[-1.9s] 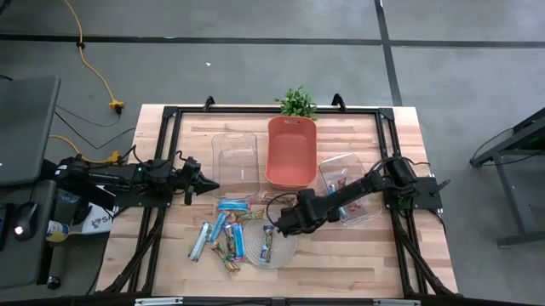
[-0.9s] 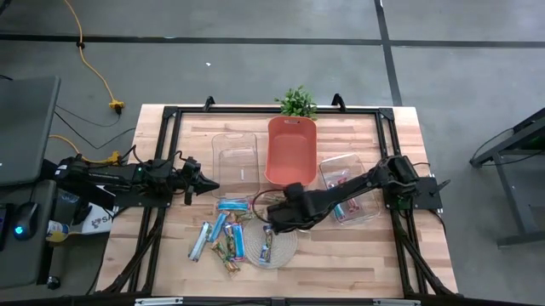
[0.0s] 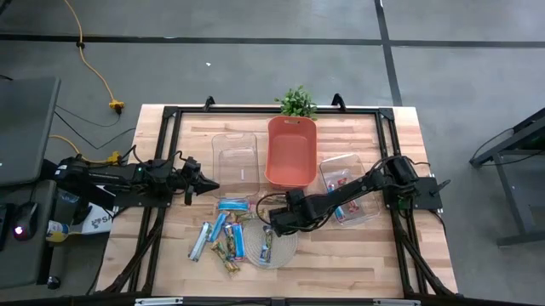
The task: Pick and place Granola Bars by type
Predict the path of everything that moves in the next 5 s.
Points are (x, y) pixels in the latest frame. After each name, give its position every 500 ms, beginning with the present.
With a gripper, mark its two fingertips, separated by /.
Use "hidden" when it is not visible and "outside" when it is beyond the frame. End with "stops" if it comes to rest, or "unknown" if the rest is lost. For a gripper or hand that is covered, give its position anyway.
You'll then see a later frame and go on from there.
brown and white granola bar: hidden hidden hidden hidden hidden hidden hidden hidden hidden (262, 199) (254, 171)
clear container with bars: (349, 190) (349, 190) (349, 190) (349, 190) (353, 187) (357, 185) stops
robot's right gripper: (285, 214)/(296, 212) (295, 215)/(305, 213) (287, 217)/(297, 214) (288, 219)/(298, 216) (300, 214)/(310, 211) (299, 219)/(309, 217) (299, 218)/(309, 217) (300, 220)/(304, 220) (288, 219)/(292, 218) (258, 207)/(260, 206) (251, 184)/(252, 182)

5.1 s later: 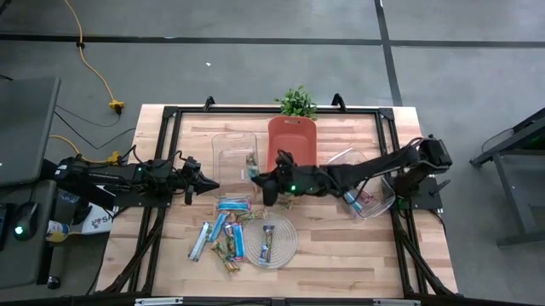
brown and white granola bar: (252, 166) (284, 130) (293, 142) (301, 155) (299, 162) (295, 159) stops
robot's right gripper: (252, 177)/(253, 176) (281, 138)/(283, 137) (290, 142)/(293, 141) (295, 150)/(298, 150) (295, 154)/(300, 153) (277, 148)/(283, 144) (270, 180)/(270, 173) (283, 201)/(283, 192) (290, 212)/(292, 205) (288, 219)/(289, 211) (284, 211)/(286, 201)

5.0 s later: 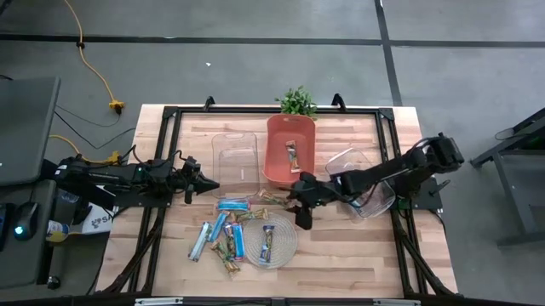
robot's right gripper: (284, 211)/(286, 201) (278, 214)/(279, 202) (272, 208)/(277, 196) (274, 210)/(278, 199) (276, 223)/(282, 214) (276, 216)/(285, 209) (277, 219)/(285, 213) (287, 217)/(295, 210) (287, 210)/(295, 204) (282, 207)/(291, 202) (281, 212)/(289, 205)

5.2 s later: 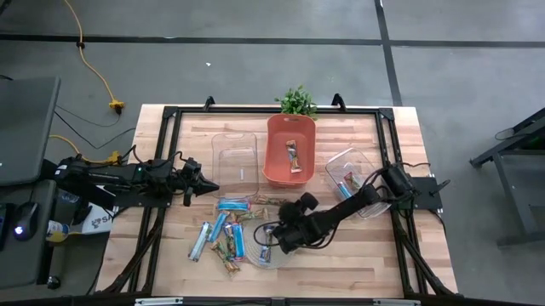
brown and orange granola bar: (269, 201) (264, 204) (261, 206) (260, 207) (260, 207) (259, 207) (258, 207) hidden hidden (258, 206) (258, 206)
robot's right gripper: (280, 211)/(287, 203) (273, 210)/(277, 201) (273, 208)/(276, 200) (274, 208)/(275, 207) (276, 208)/(277, 208) (274, 205)/(274, 204) (265, 209)/(265, 209) (261, 210)/(262, 202) (264, 211)/(265, 198) stops

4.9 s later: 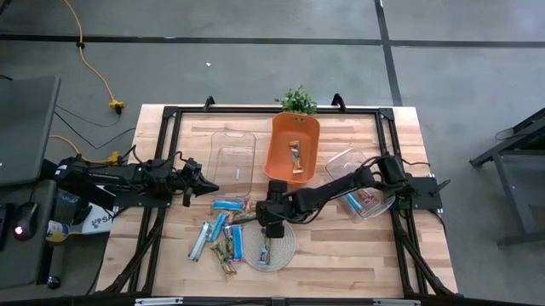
brown and orange granola bar: (258, 206) (258, 206) (258, 206) (258, 206) (258, 206) (258, 206) (258, 206) (256, 207) (261, 189) (278, 148) hidden
robot's right gripper: (264, 215)/(265, 203) (259, 224)/(259, 212) (259, 215)/(260, 203) (261, 212)/(263, 200) (263, 214)/(265, 202) (263, 211)/(265, 204) (264, 208)/(265, 205) (259, 212)/(260, 209) (257, 196)/(258, 193) (279, 154)/(282, 153) (291, 148)/(294, 147)

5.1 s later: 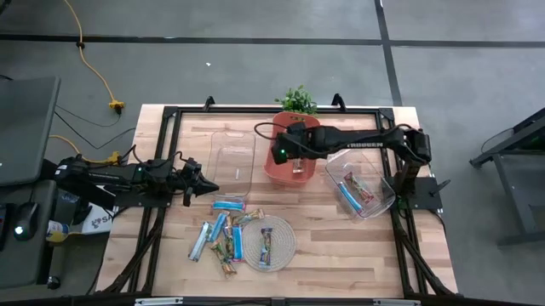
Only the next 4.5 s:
robot's right gripper: (291, 148)/(295, 146) (290, 146)/(295, 144) (263, 143)/(267, 140) (252, 192)/(251, 186) (251, 226)/(250, 218) (233, 244)/(234, 236) (242, 260)/(243, 258) (264, 263)/(266, 262) (263, 252)/(269, 250) (261, 239)/(273, 235)

